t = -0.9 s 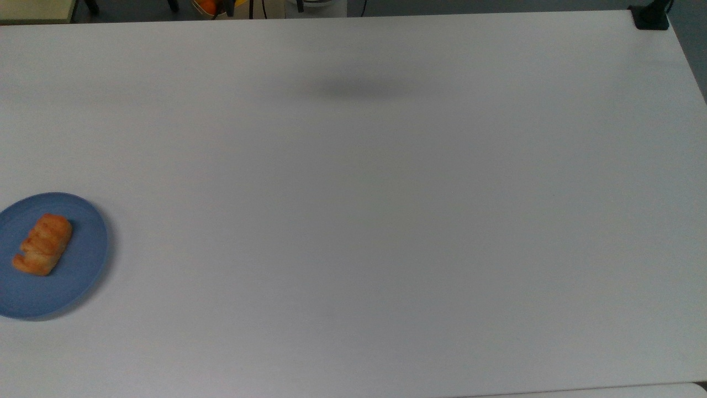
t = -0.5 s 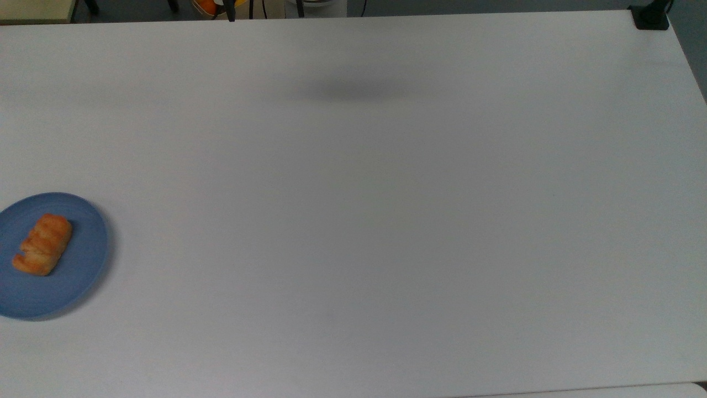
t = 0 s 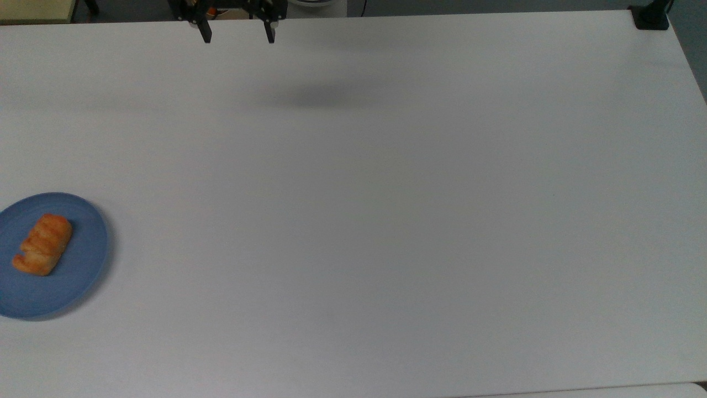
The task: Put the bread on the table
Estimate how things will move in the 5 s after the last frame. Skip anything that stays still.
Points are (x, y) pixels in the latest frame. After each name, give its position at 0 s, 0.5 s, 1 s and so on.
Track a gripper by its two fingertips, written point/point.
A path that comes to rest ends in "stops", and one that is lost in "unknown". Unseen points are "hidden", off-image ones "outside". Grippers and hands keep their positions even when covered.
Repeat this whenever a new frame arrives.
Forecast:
bread pastry: (43, 244) (43, 244) (43, 244) (43, 244) (43, 244) (43, 244) (43, 244) (44, 247) (40, 247) (6, 227) (54, 193)
black robot gripper: (208, 42)/(272, 42) (138, 86)/(194, 98) (44, 131)/(96, 154) (9, 178)/(58, 205) (7, 214)/(55, 242) (12, 229)/(58, 255) (18, 235)/(63, 261) (29, 242)/(58, 262) (30, 241)/(52, 260) (1, 224)/(18, 244) (43, 190)/(71, 207)

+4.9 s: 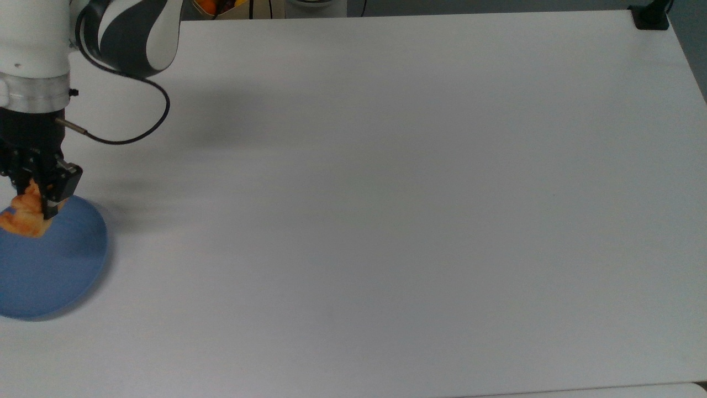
bread pastry: (32, 203) (153, 146) (282, 74) (403, 29) (478, 11) (510, 34) (528, 66) (526, 78) (523, 85) stops
black robot gripper: (22, 200)/(49, 218) (138, 146)/(170, 158) (267, 78)/(299, 80) (388, 38)/(417, 30) (463, 20)/(491, 9) (497, 42)/(523, 31) (515, 73)/(540, 65) (513, 84)/(541, 77) (506, 89)/(540, 83) (492, 85)/(538, 80) (453, 61)/(507, 60)

